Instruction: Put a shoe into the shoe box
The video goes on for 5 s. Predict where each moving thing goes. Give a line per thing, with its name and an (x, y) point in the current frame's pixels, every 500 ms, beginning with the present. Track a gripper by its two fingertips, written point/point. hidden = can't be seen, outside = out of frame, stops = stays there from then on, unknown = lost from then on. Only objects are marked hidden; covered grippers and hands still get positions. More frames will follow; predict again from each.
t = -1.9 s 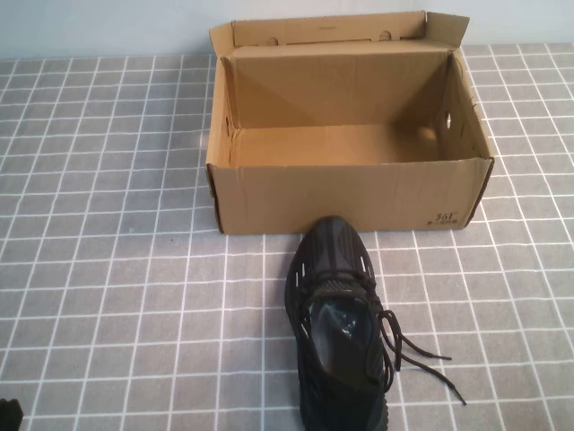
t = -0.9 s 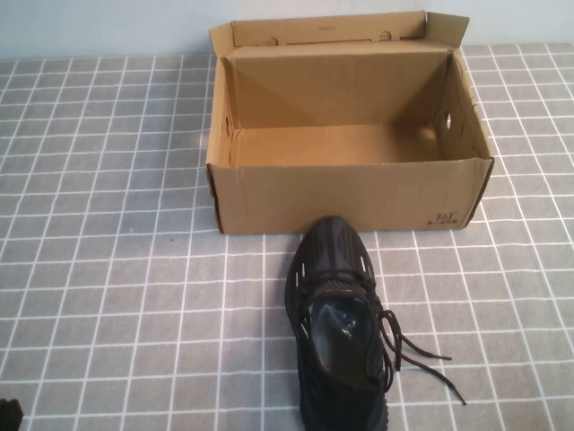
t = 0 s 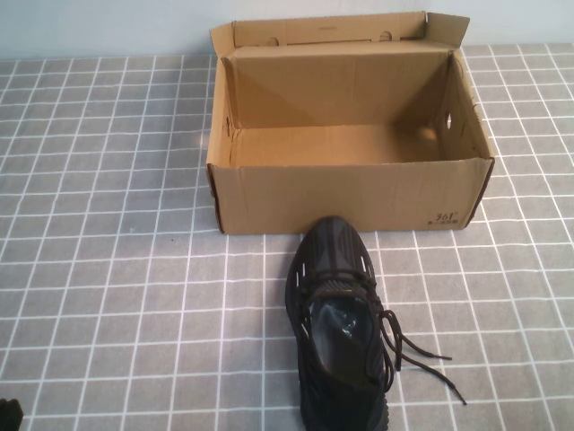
robot's right gripper: outside outside outside outside (444, 329)/(444, 329) (353, 346)/(357, 331) (336, 314)/(346, 274) (342, 323)/(349, 284) (348, 312)/(351, 274) (339, 303)/(341, 265) (343, 294)/(343, 285)

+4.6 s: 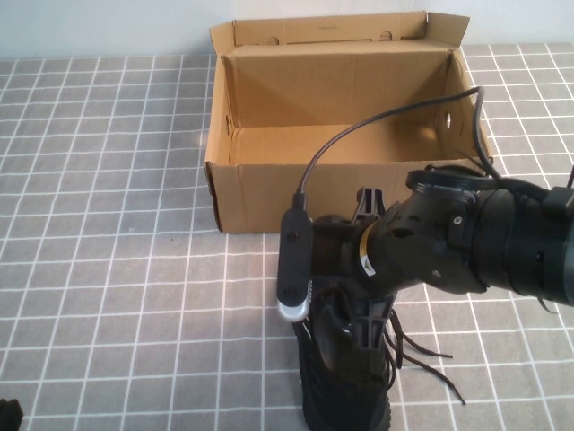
black sneaker: (339, 327) (340, 316) (342, 305) (343, 295) (338, 289) (340, 249) (344, 201) (351, 168) (356, 164) (359, 160) (368, 152)
robot's left gripper: (7, 412)/(7, 412) (7, 412)/(7, 412) (7, 412)/(7, 412) (7, 412)/(7, 412) (1, 394)/(1, 394) outside (16, 266)/(16, 266) (197, 150)/(197, 150) (321, 151)/(356, 199) (331, 131)/(381, 184) (320, 120)/(369, 166)
robot's right gripper: (338, 304)/(341, 266) (345, 294)/(345, 292) (364, 292)/(364, 291) (347, 212)/(347, 211) (333, 200)/(334, 199) (322, 166)/(323, 165) (329, 133)/(330, 132) (382, 94)/(383, 94) (377, 103)/(378, 103) stops

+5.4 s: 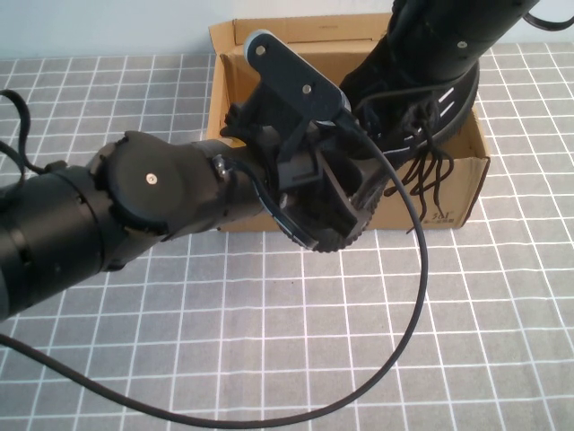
black sneaker: (377, 147) (387, 141) (389, 134) (384, 128) (382, 118) (357, 93) (345, 82) (339, 99) (337, 108) (330, 121) (321, 134)
robot's left gripper: (331, 135)/(363, 166) (342, 147)/(353, 158) (337, 138)/(347, 149) (332, 140)/(337, 146) (362, 83)/(366, 89) (325, 48)/(329, 53) (318, 39)/(320, 43) (314, 63)/(316, 67) (308, 70)/(311, 74) (306, 80)/(309, 83) (284, 40)/(310, 56)
robot's right gripper: (382, 104)/(383, 104) (383, 105)/(384, 104) (378, 107)/(384, 104) (382, 42)/(403, 32) outside outside outside outside outside outside outside

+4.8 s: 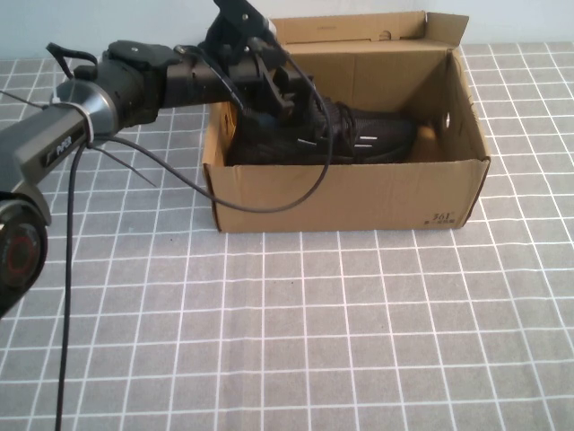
robot's left gripper: (290, 60)/(309, 80) (263, 36)/(292, 42) (271, 93)/(304, 101) (244, 93)/(277, 99) (237, 107)/(268, 114) (236, 102)/(267, 109) (236, 115)/(266, 122) (237, 115)/(258, 119) (238, 113)/(259, 117) (244, 115)/(250, 117) (261, 83)/(263, 84)

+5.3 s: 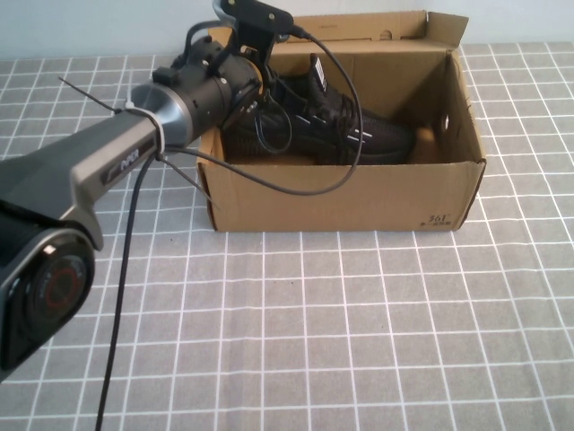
black sneaker: (317, 121) (321, 126) (321, 127) (321, 127) (321, 127) (322, 127) (329, 127) (343, 123) (345, 124) stops
robot's left gripper: (264, 84)/(266, 85) (260, 95)/(267, 99) (240, 58)/(268, 66) (285, 88)/(314, 90) (304, 81)/(331, 84) (306, 98)/(329, 101) (322, 94)/(323, 94) (333, 86)/(334, 86) (336, 98)/(341, 98) (320, 79)/(351, 79) (316, 6)/(328, 8)

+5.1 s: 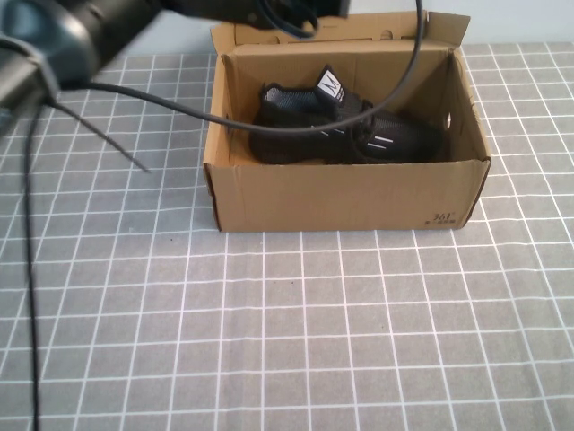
robot's left gripper: outside outside (34, 133)/(34, 133) (34, 360)/(34, 360) (75, 410)/(75, 410) (74, 410)/(74, 410) (74, 410)/(74, 410) (74, 410)/(74, 410) (74, 410)/(74, 410) (74, 409)/(74, 409) (4, 373)/(4, 373)

